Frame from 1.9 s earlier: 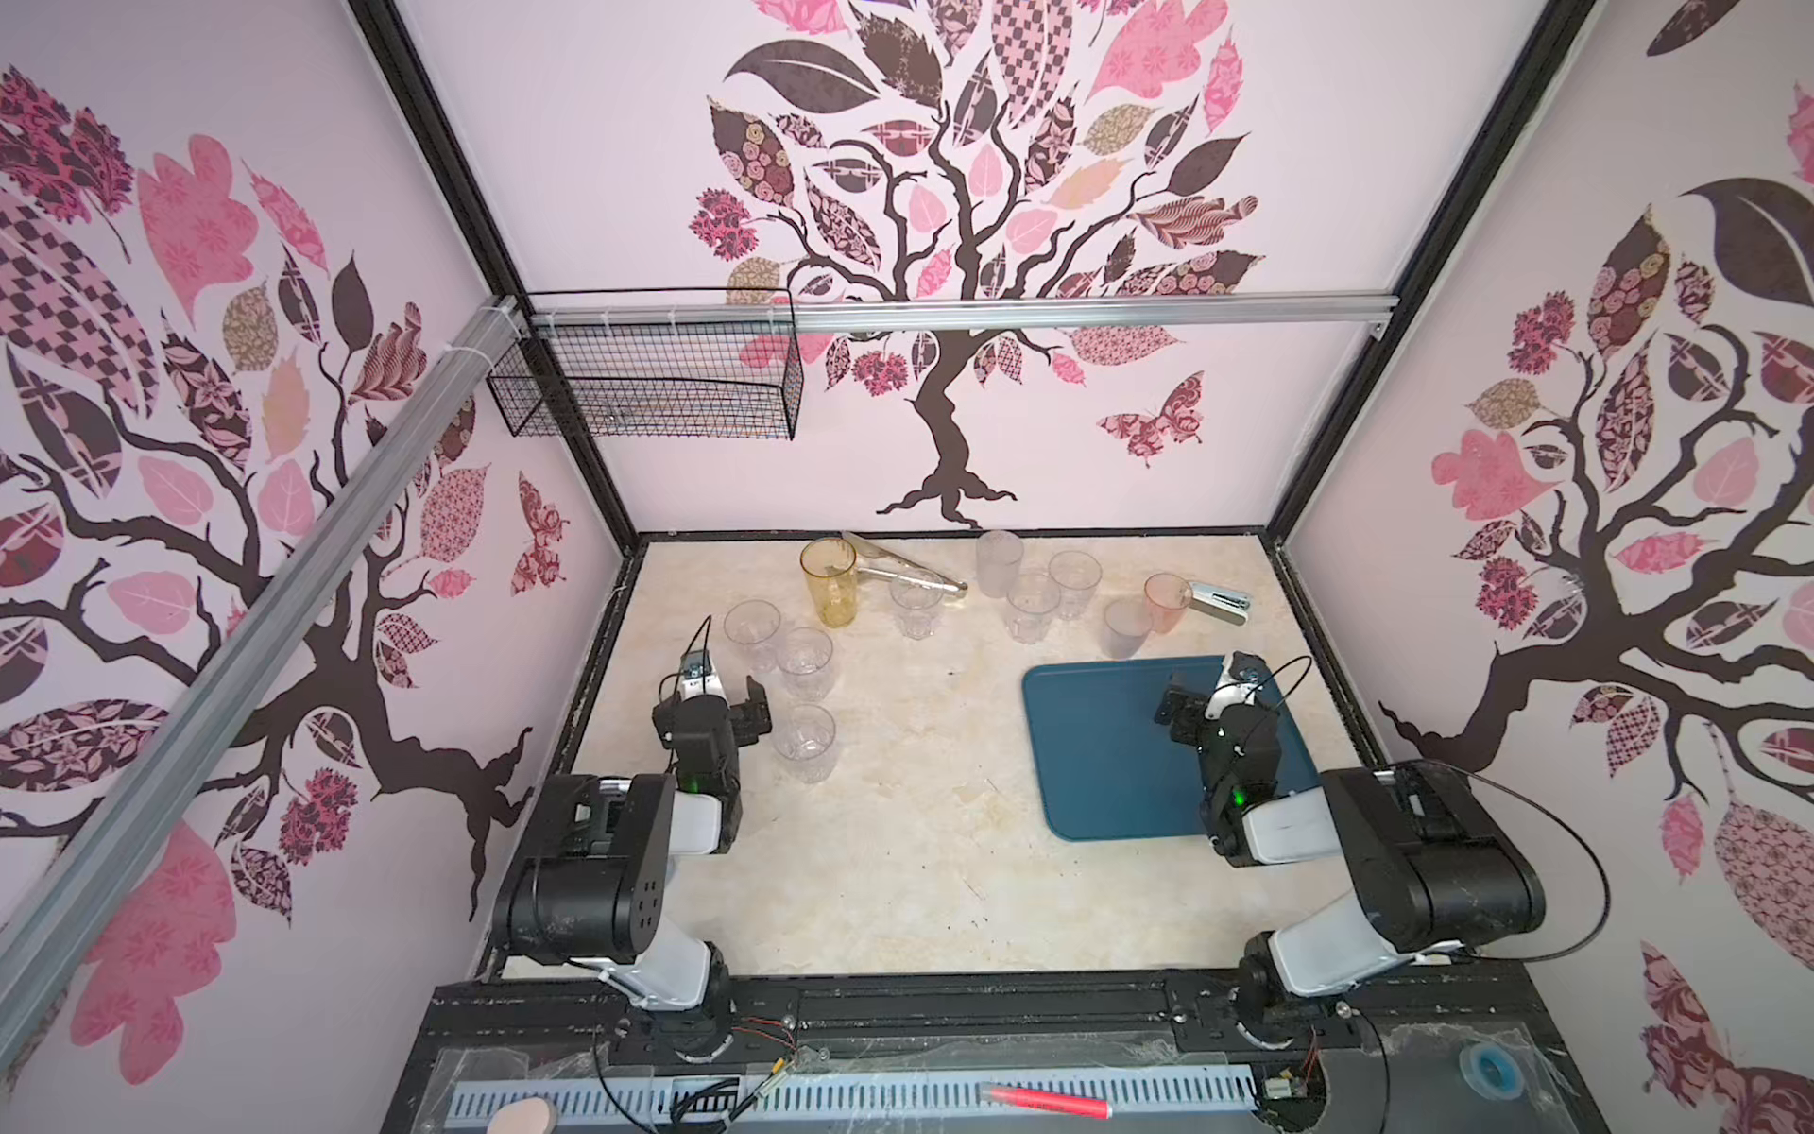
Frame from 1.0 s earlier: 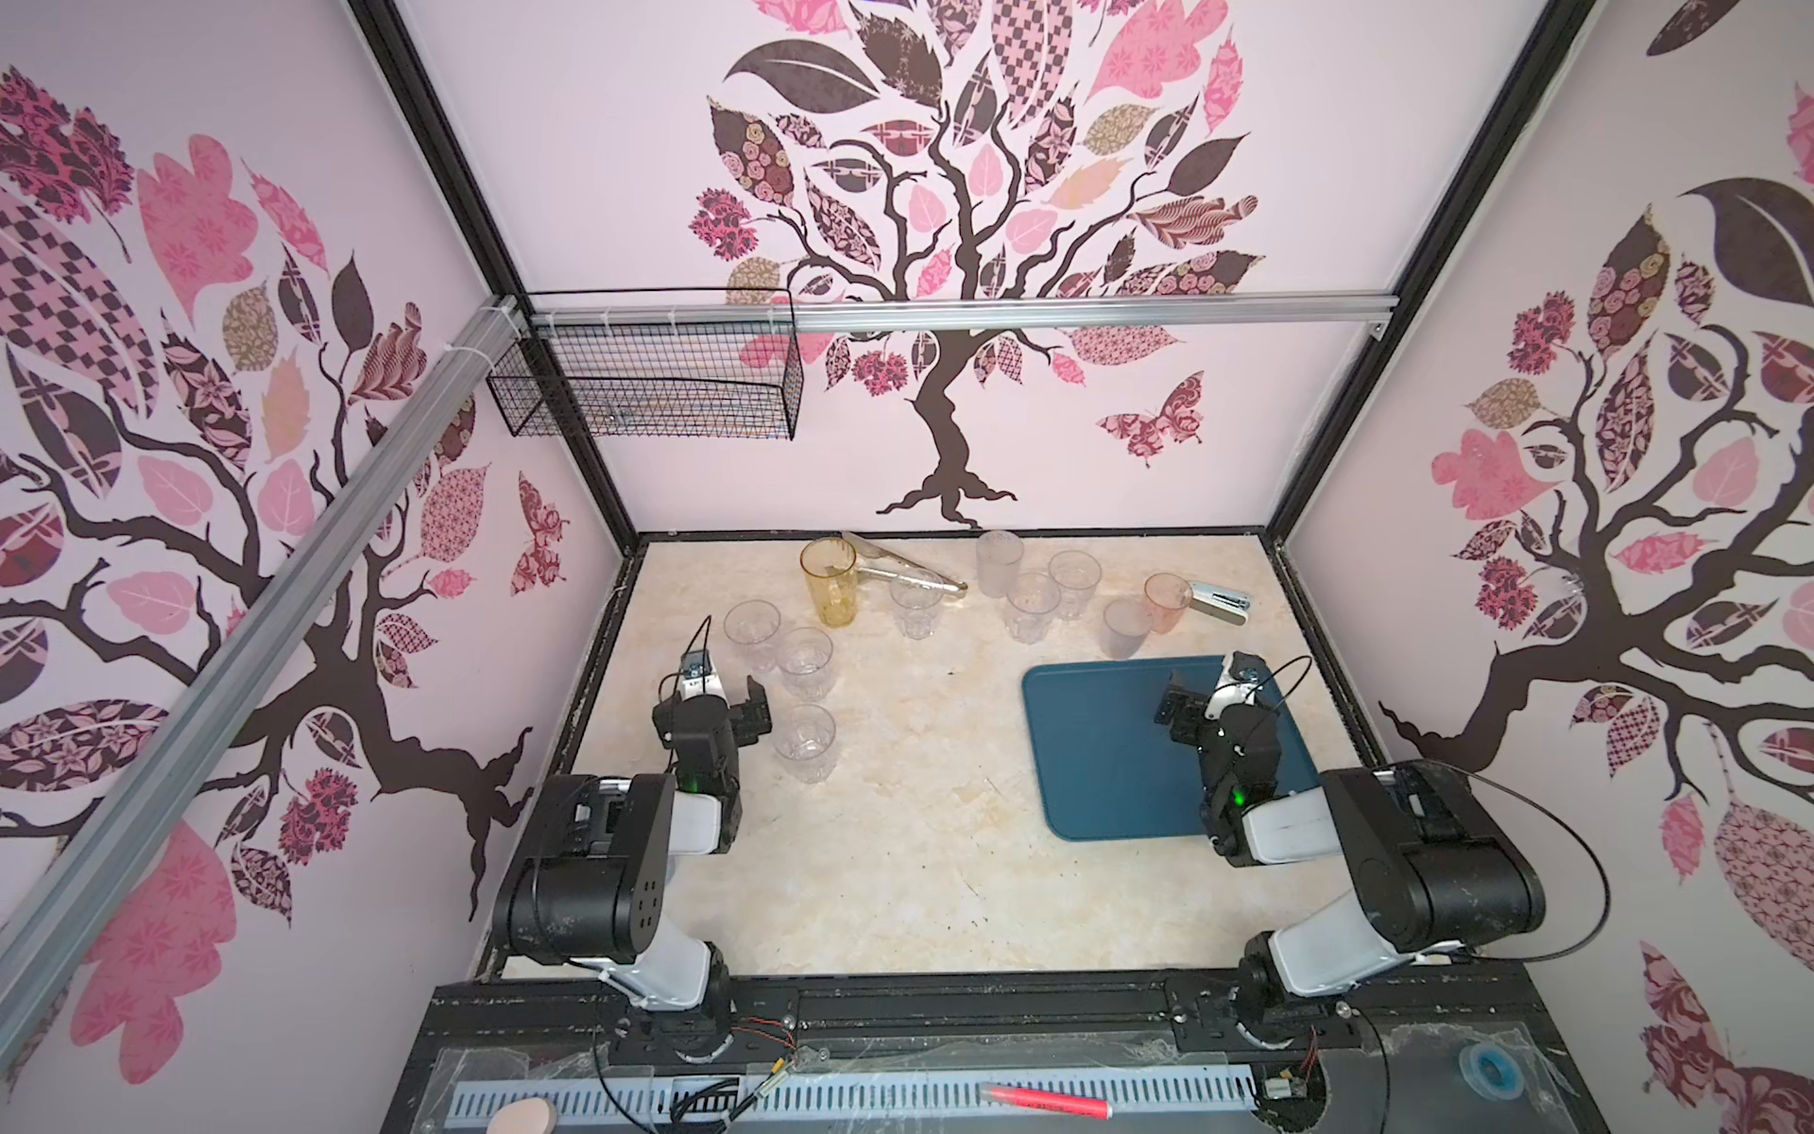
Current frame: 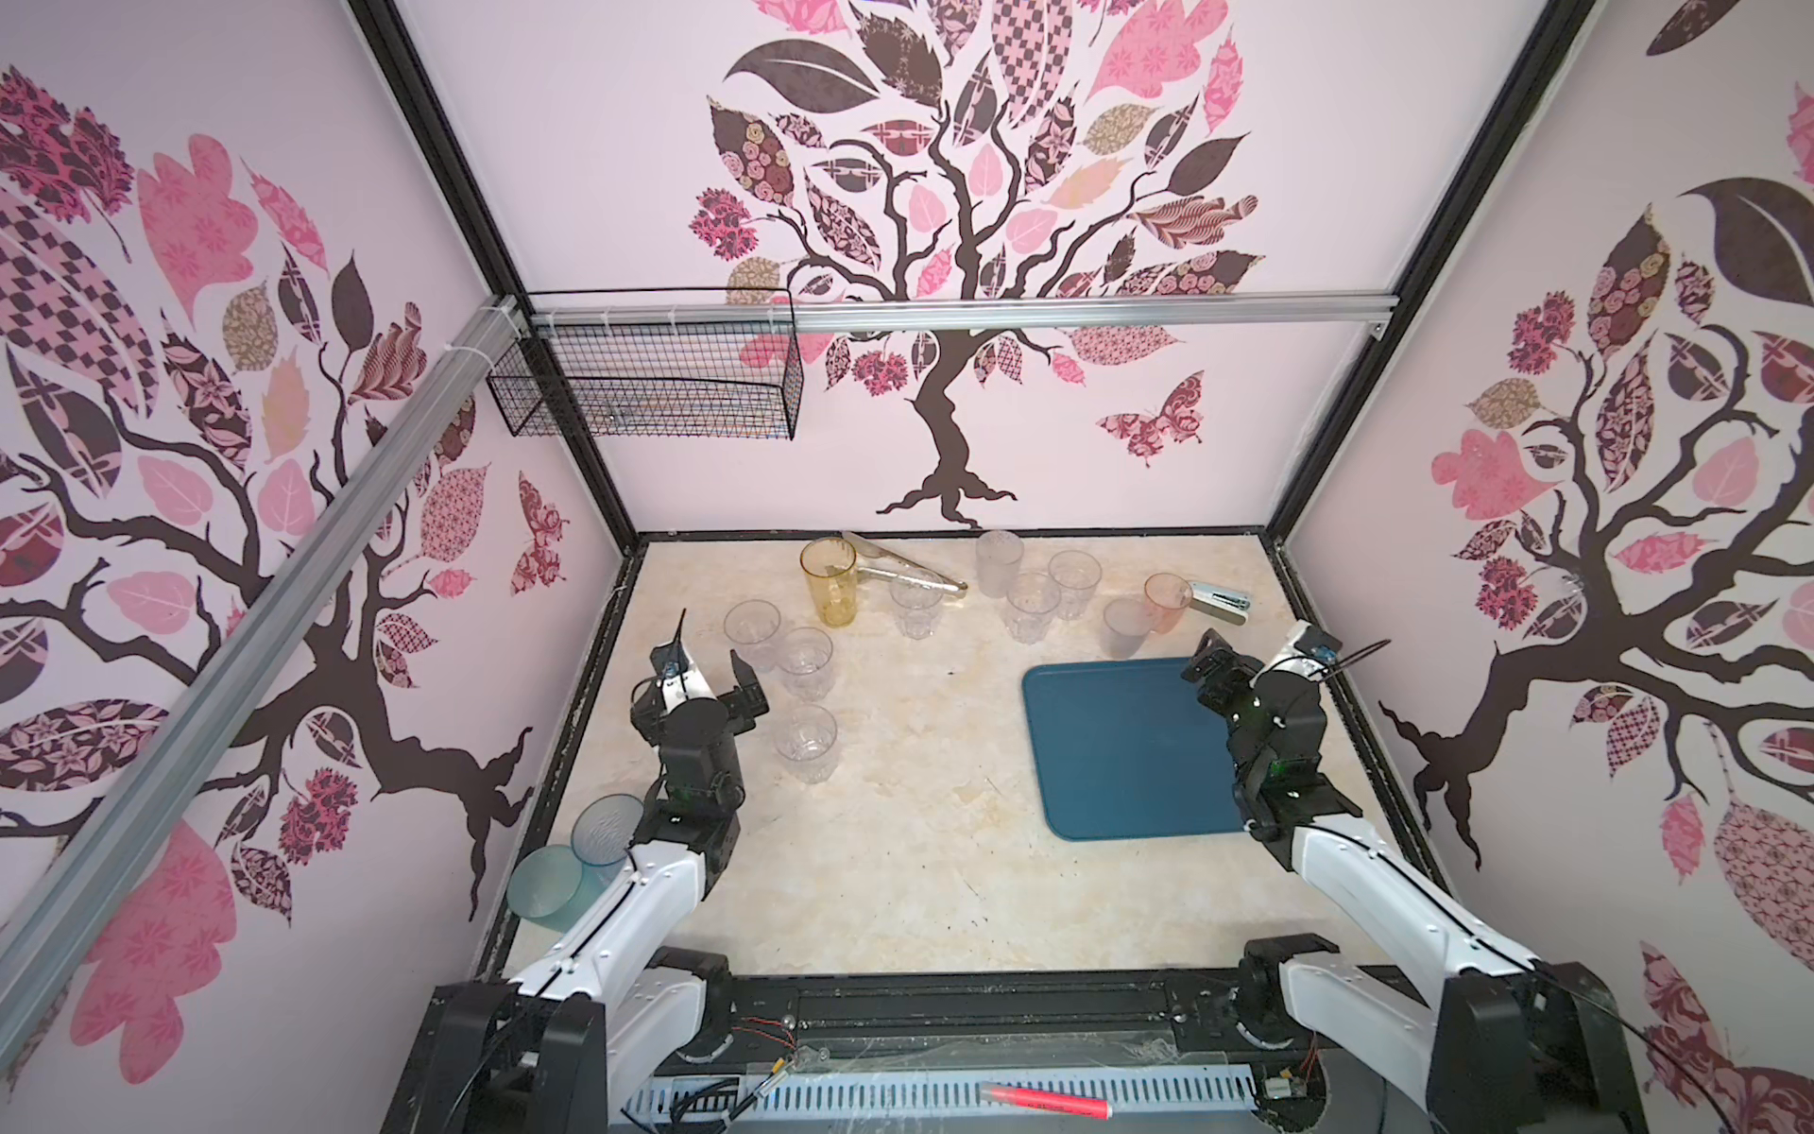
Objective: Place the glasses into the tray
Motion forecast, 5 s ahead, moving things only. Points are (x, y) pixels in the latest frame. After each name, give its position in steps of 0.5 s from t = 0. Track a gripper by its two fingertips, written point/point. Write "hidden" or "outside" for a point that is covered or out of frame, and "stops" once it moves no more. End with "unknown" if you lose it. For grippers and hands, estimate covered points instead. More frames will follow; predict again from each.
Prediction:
teal tray: (1165, 746) (1165, 746) (1165, 746) (1117, 756) (1069, 765) (1057, 768) (1057, 768) (1055, 768) (1011, 766) stops
robot's left gripper: (660, 681)/(733, 655) (651, 673)/(723, 636) (700, 658)/(765, 640) (750, 657)/(813, 647) (761, 617)/(825, 610) (788, 613)/(851, 607) (932, 687)/(989, 701) (912, 666)/(975, 684) (800, 614)/(856, 615) (772, 543)/(795, 538) (780, 554)/(805, 548)
robot's right gripper: (1208, 633)/(1267, 670) (1090, 667)/(1133, 691) (1021, 741)/(1072, 759) (988, 754)/(1039, 772) (882, 773)/(931, 790) (988, 691)/(1040, 708) (1164, 706)/(1217, 750) (1145, 726)/(1198, 768) (1084, 731)/(1142, 762) (1087, 691)/(1140, 719) (1070, 712)/(1124, 737)

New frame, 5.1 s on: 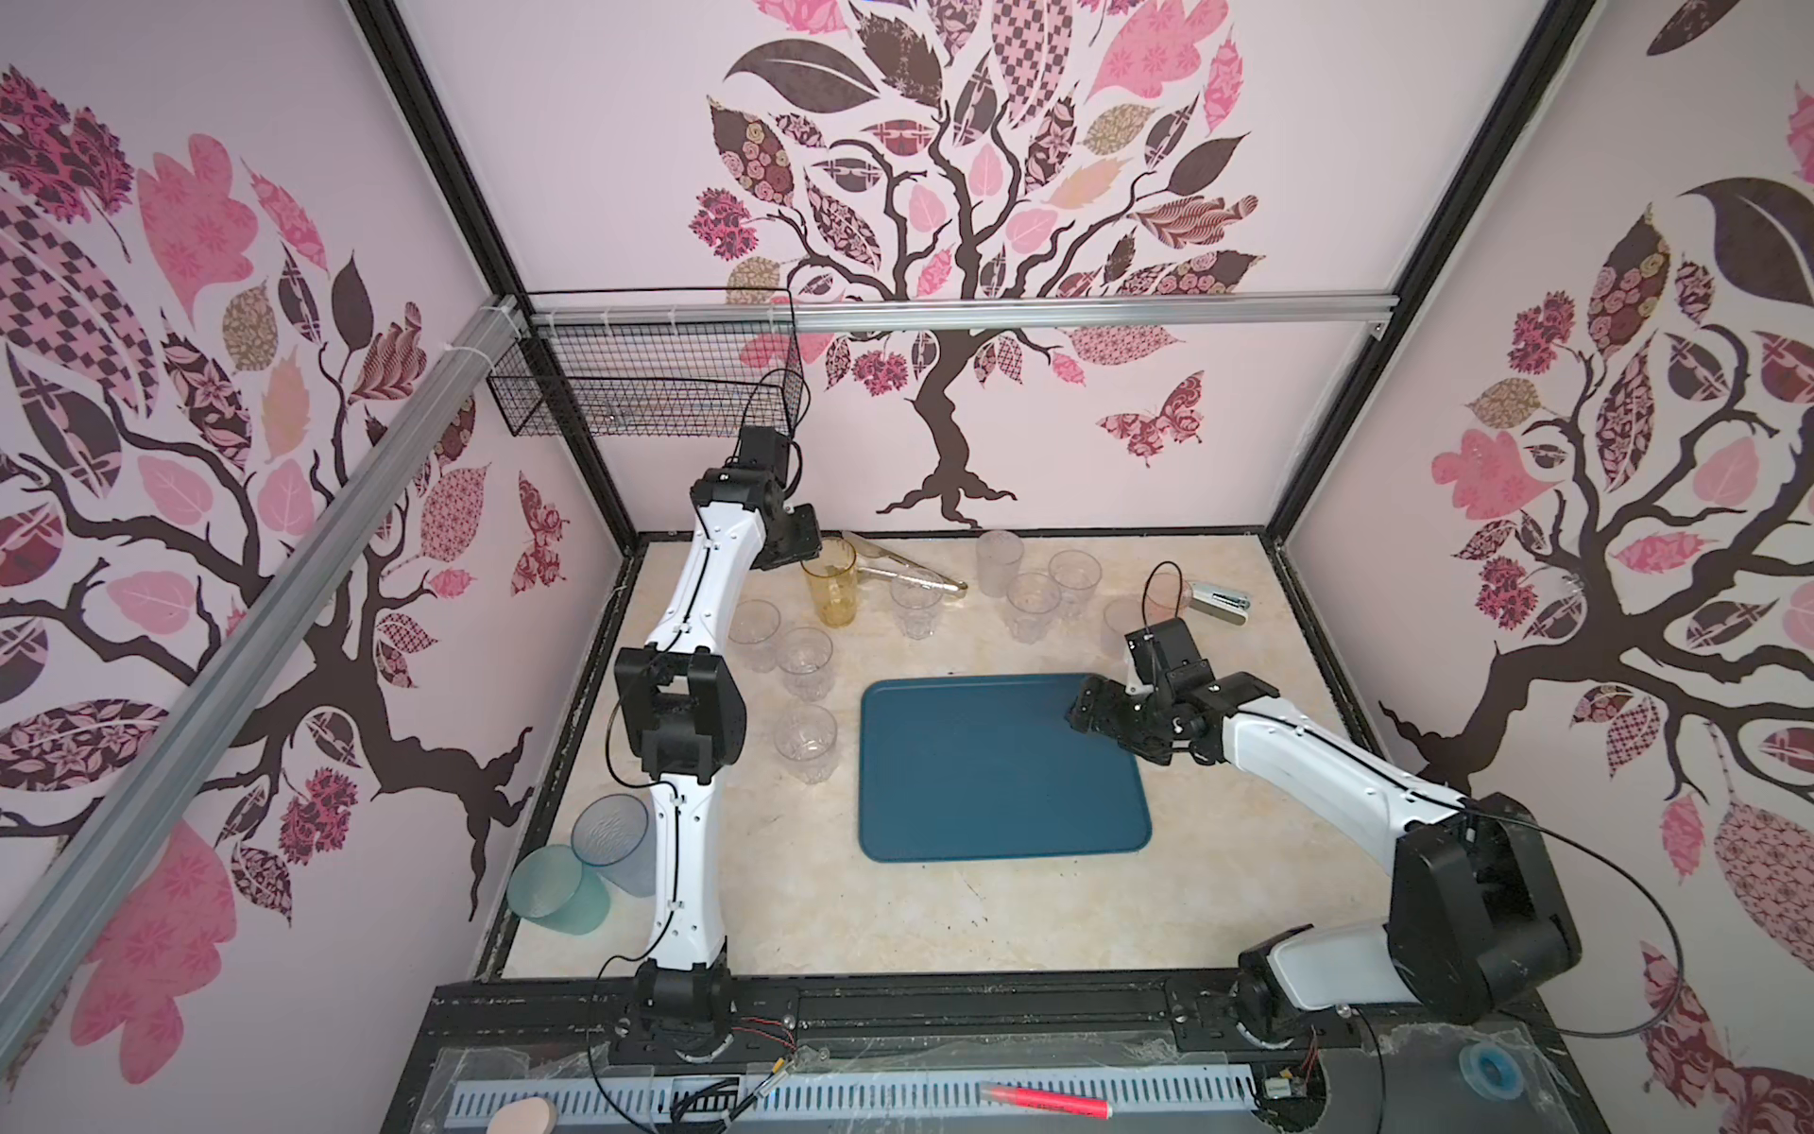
yellow glass: (830, 581) (830, 581) (833, 578) (836, 565) (833, 556) (811, 524) (884, 680) (884, 699) (884, 697) (889, 681) (888, 673)
robot's left gripper: (781, 554)/(805, 548) (787, 558)/(809, 552) (796, 553)/(805, 551) (796, 551)/(799, 550) (792, 540)/(795, 540) (771, 520)/(774, 519) (845, 658)/(848, 658) (856, 682)/(859, 682) (850, 675)/(852, 676) (857, 661)/(859, 661) (851, 649)/(854, 649)
robot's right gripper: (1065, 715)/(1119, 739) (1061, 718)/(1115, 740) (1061, 718)/(1115, 740) (1060, 717)/(1114, 738) (1060, 715)/(1113, 737) (1057, 699)/(1110, 721) (1054, 687)/(1106, 709) (1054, 701)/(1106, 724) (1054, 701)/(1106, 723) (1051, 694)/(1104, 715) (1045, 688)/(1097, 709)

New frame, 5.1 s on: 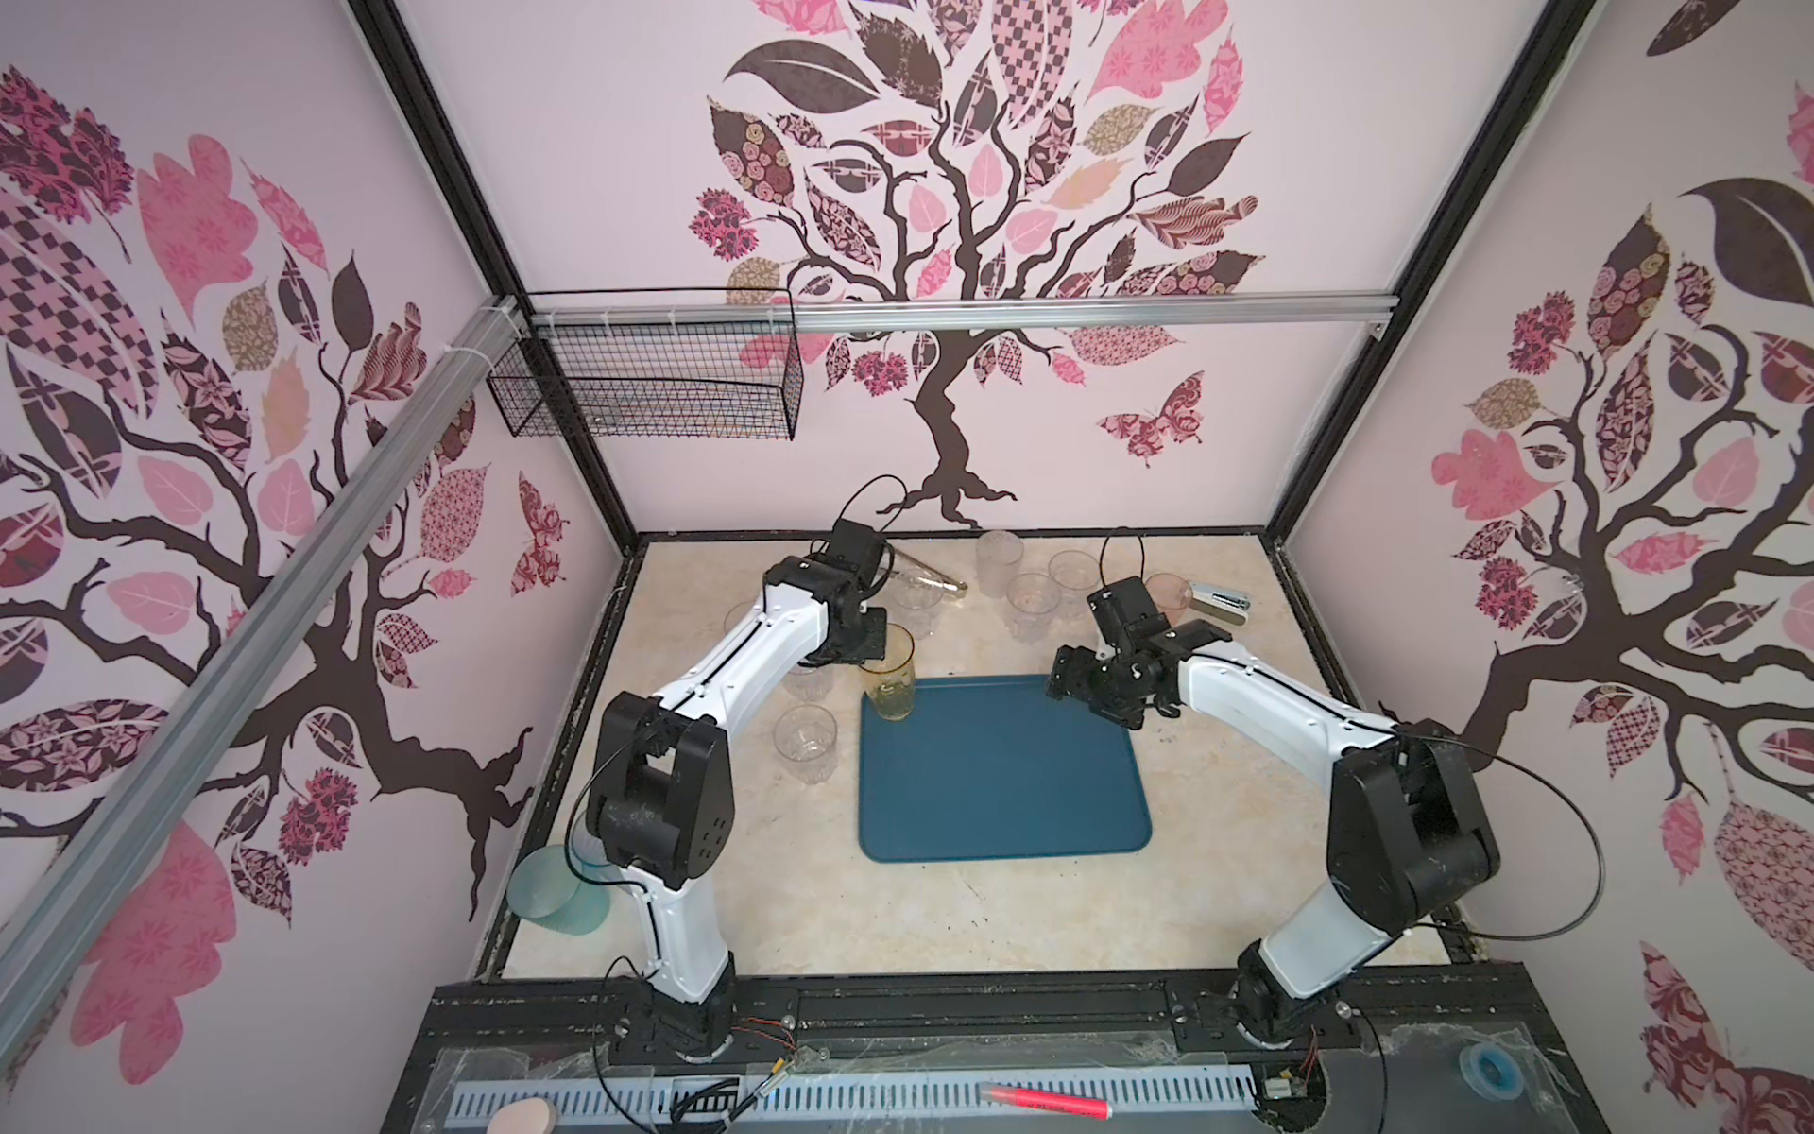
robot's left gripper: (851, 649)/(854, 649) (847, 649)/(856, 649) (845, 653)/(858, 654) (846, 653)/(870, 655) (832, 626)/(867, 628) (707, 671)/(749, 661) (637, 757)/(685, 728) (628, 797)/(671, 763) (627, 817)/(664, 784) (627, 806)/(659, 779) (640, 806)/(662, 790)
robot's right gripper: (1045, 688)/(1097, 710) (1045, 691)/(1096, 712) (1043, 690)/(1095, 712) (1042, 688)/(1093, 710) (1036, 682)/(1087, 704) (959, 689)/(1012, 697) (940, 688)/(994, 690) (946, 698)/(1000, 698) (953, 703)/(1008, 703) stops

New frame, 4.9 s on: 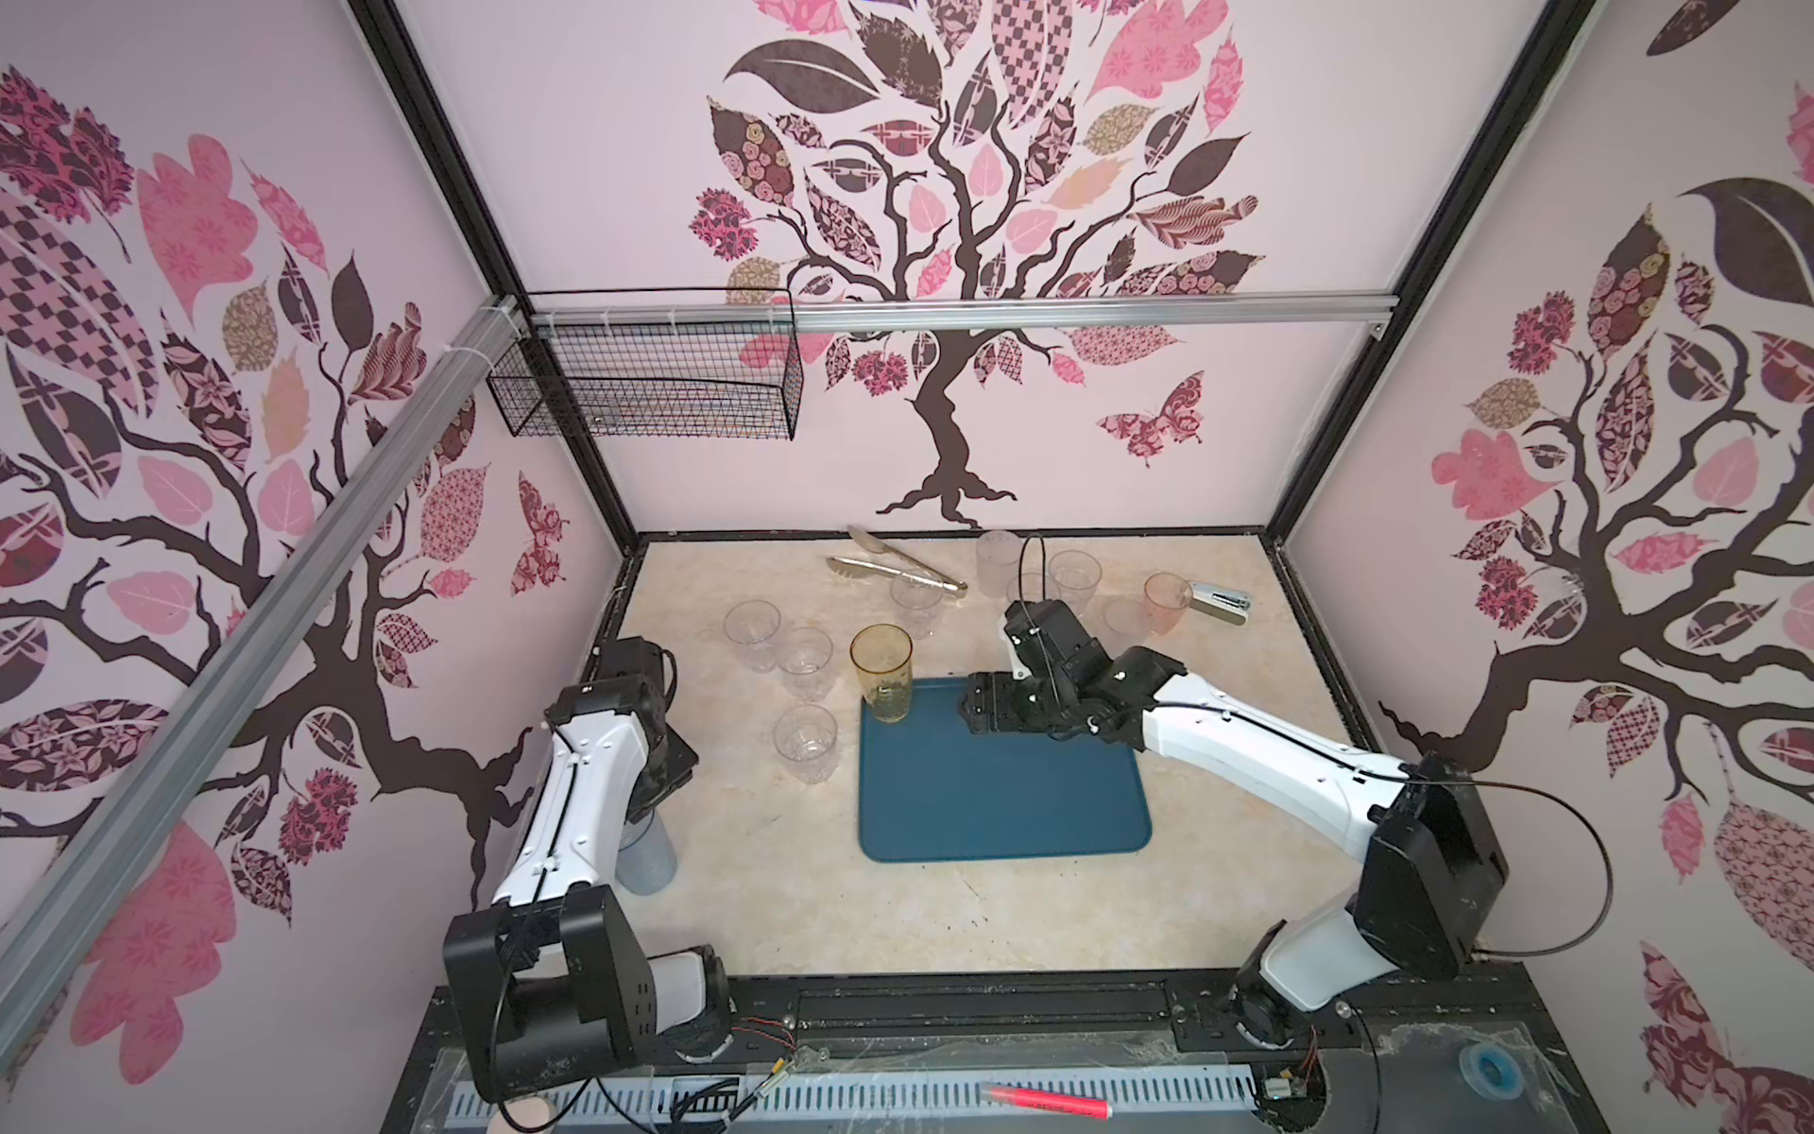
blue glass: (624, 845) (624, 835) (621, 802) (681, 712) (783, 712) (876, 729) stops
robot's left gripper: (638, 808)/(663, 788) (650, 800)/(655, 795) (644, 776)/(648, 772) (695, 694)/(700, 691) (859, 685)/(864, 684) (897, 716)/(901, 716) (907, 735)/(912, 735) (905, 733)/(910, 734) (907, 725)/(911, 725) (906, 711)/(918, 713) (904, 704)/(918, 706)
robot's right gripper: (959, 707)/(1014, 708) (960, 707)/(1015, 707) (960, 707)/(1015, 708) (964, 694)/(1019, 697) (999, 682)/(1054, 691) (1009, 687)/(1065, 698) stops

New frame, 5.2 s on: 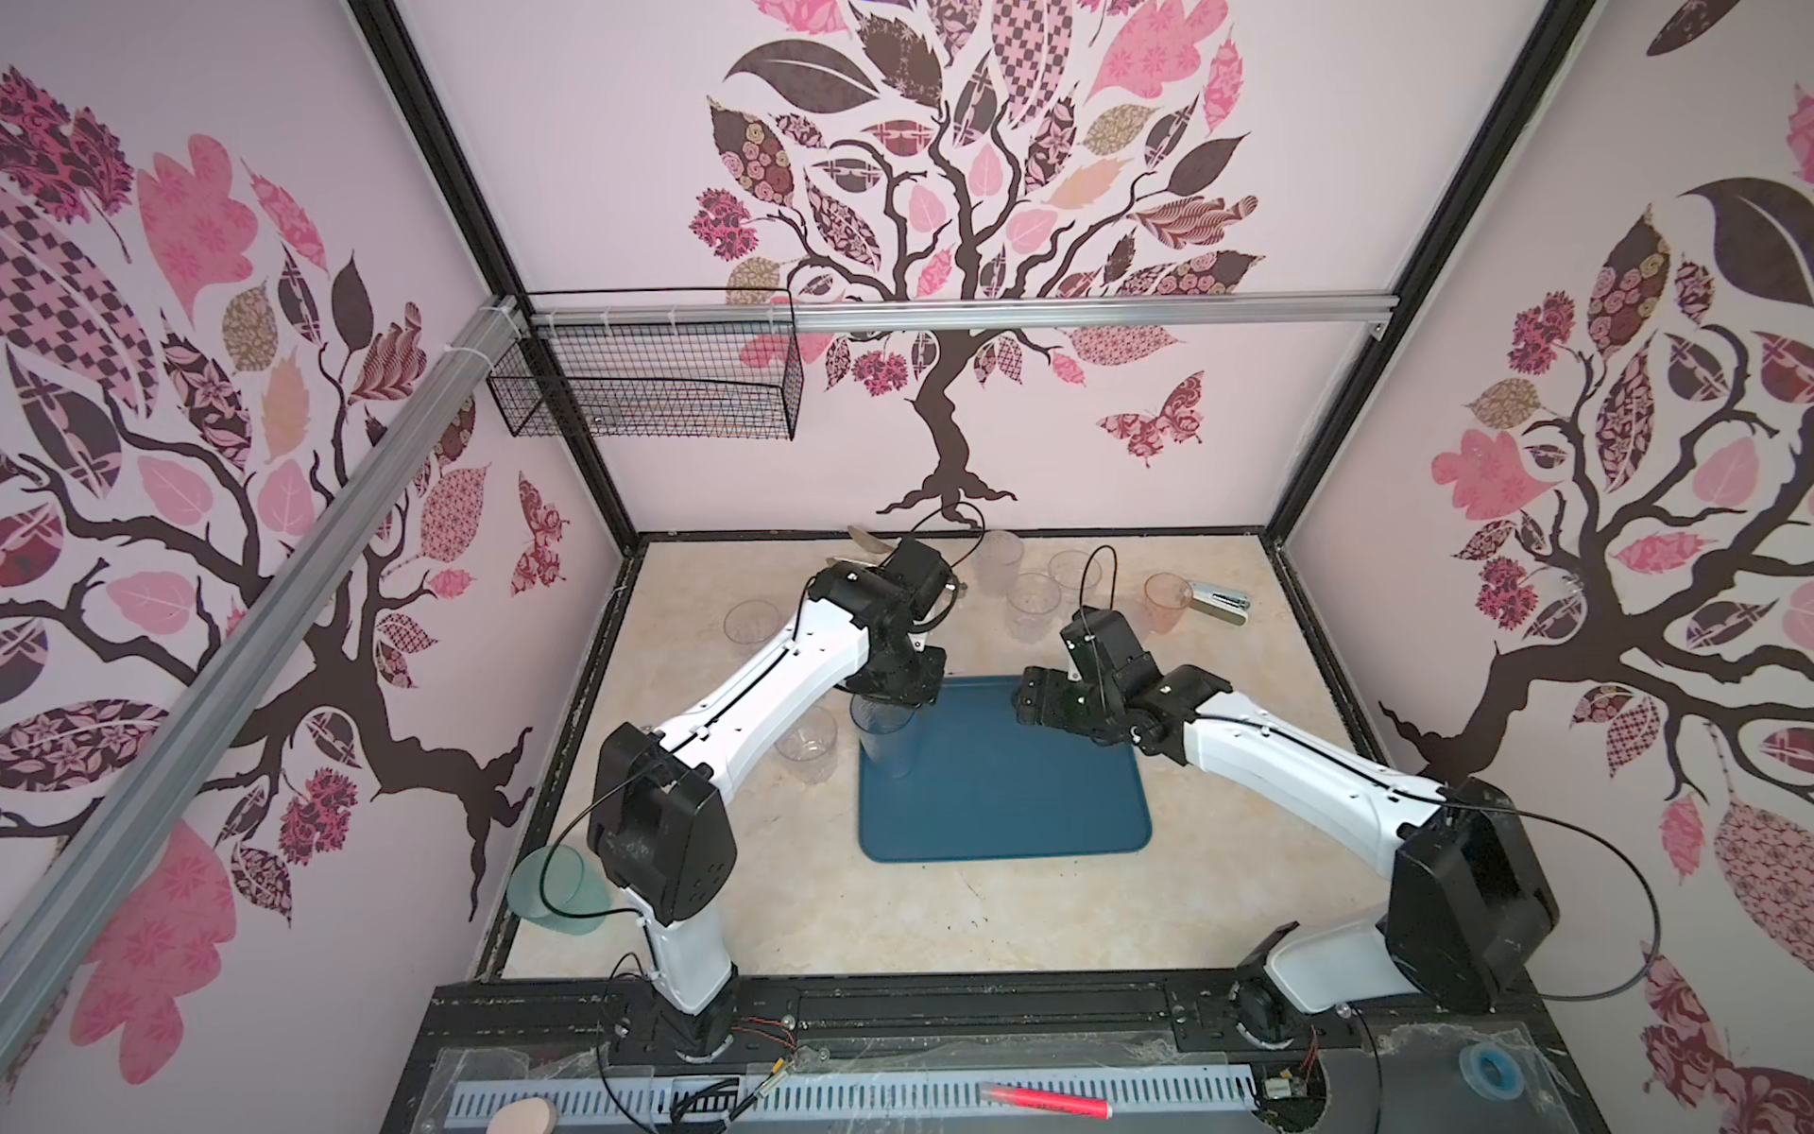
robot's left gripper: (903, 697)/(919, 700) (898, 675)/(915, 677) (832, 627)/(849, 626) (783, 640)/(800, 635) (716, 694)/(733, 686) (612, 799)/(630, 784) (577, 827)/(592, 810) (559, 844)/(570, 829) (568, 859)/(576, 847) (584, 848)/(586, 843) (604, 830)/(607, 825)
robot's right gripper: (1014, 696)/(1069, 708) (1007, 699)/(1061, 710) (957, 724)/(1011, 728) (927, 733)/(977, 735) (926, 739)/(979, 737) (926, 745)/(980, 739) (932, 756)/(987, 746) (942, 760)/(997, 748) stops

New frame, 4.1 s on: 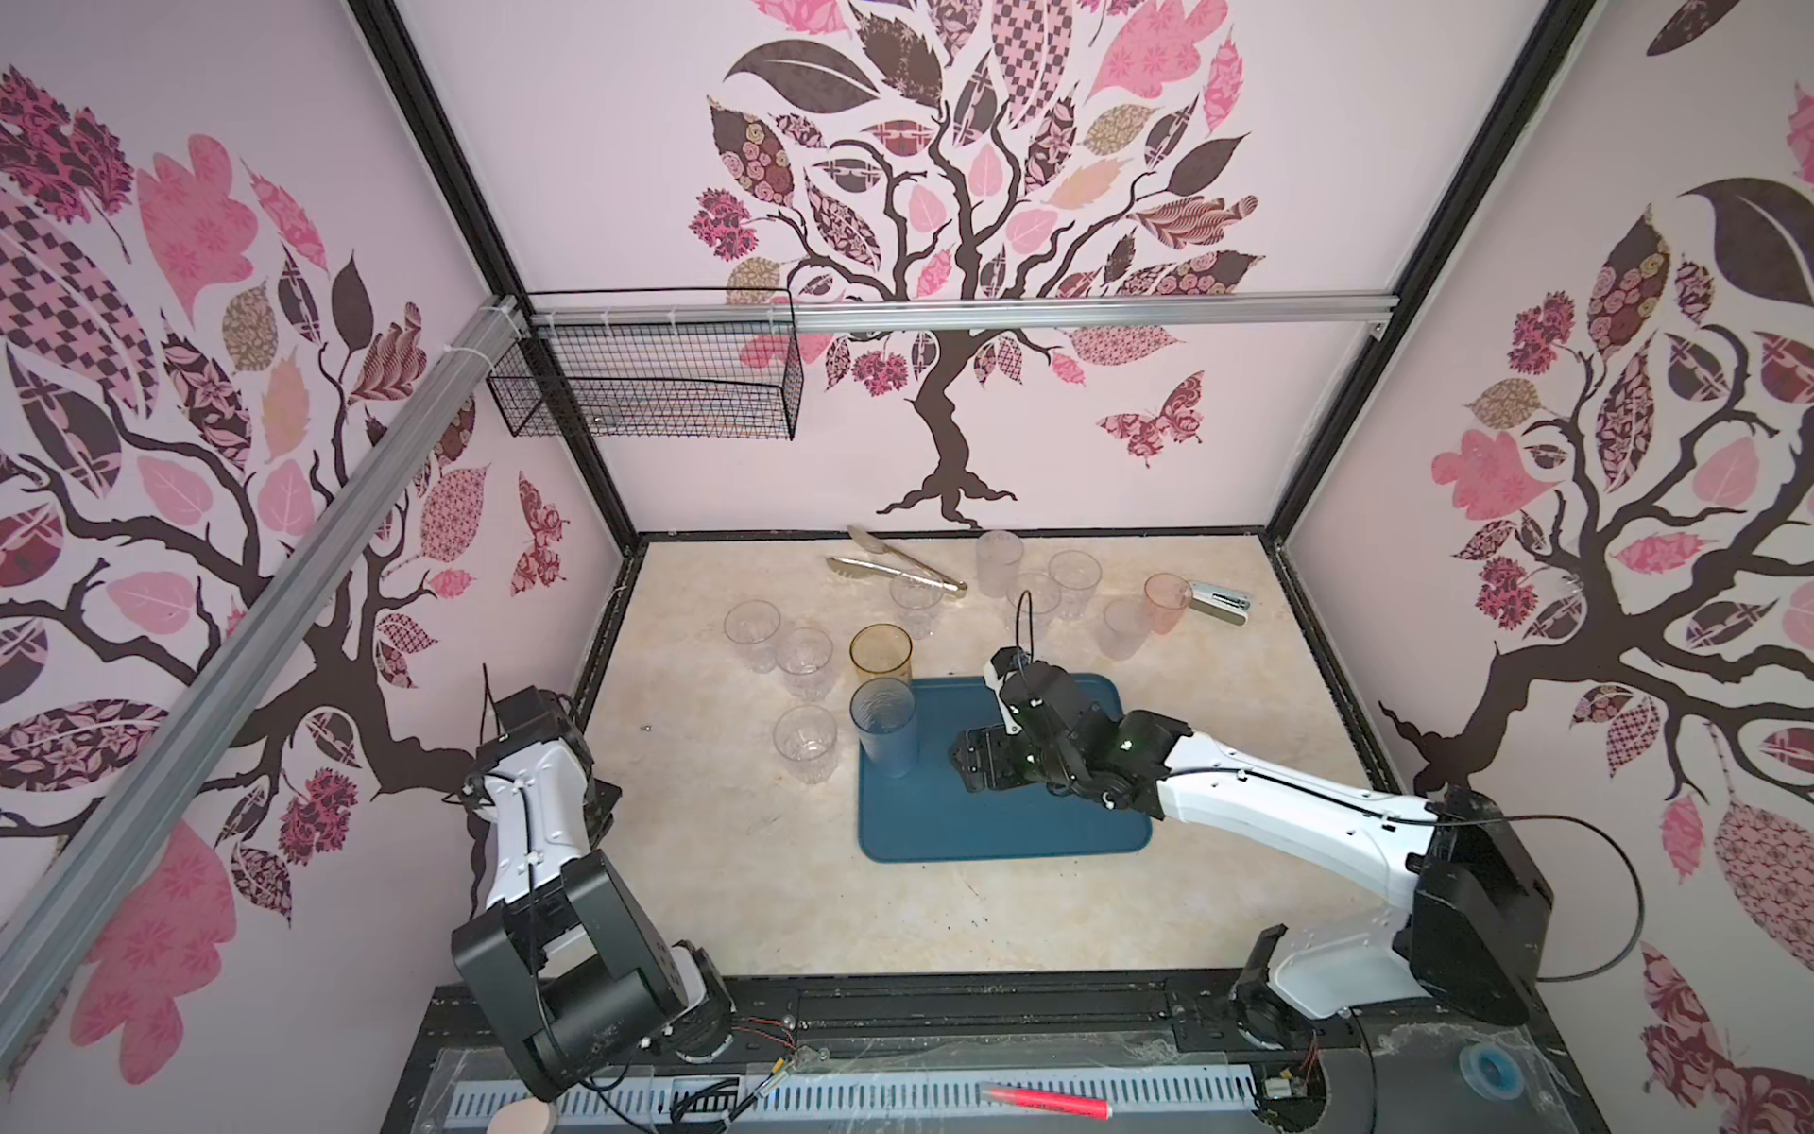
mint green glass: hidden hidden hidden (598, 791) hidden hidden hidden hidden (897, 791) stops
robot's left gripper: (574, 859)/(580, 849) (586, 846)/(588, 842) (607, 820)/(610, 816) (629, 772)/(633, 768) (668, 715)/(673, 712) (786, 657)/(792, 657) (932, 738)/(936, 741) (925, 815)/(929, 818) stops
robot's right gripper: (949, 756)/(1005, 745) (948, 754)/(1004, 743) (948, 754)/(1004, 742) (957, 732)/(1012, 729) (978, 726)/(1033, 729) (997, 713)/(1052, 720) (1023, 698)/(1077, 710) (1031, 707)/(1085, 722) stops

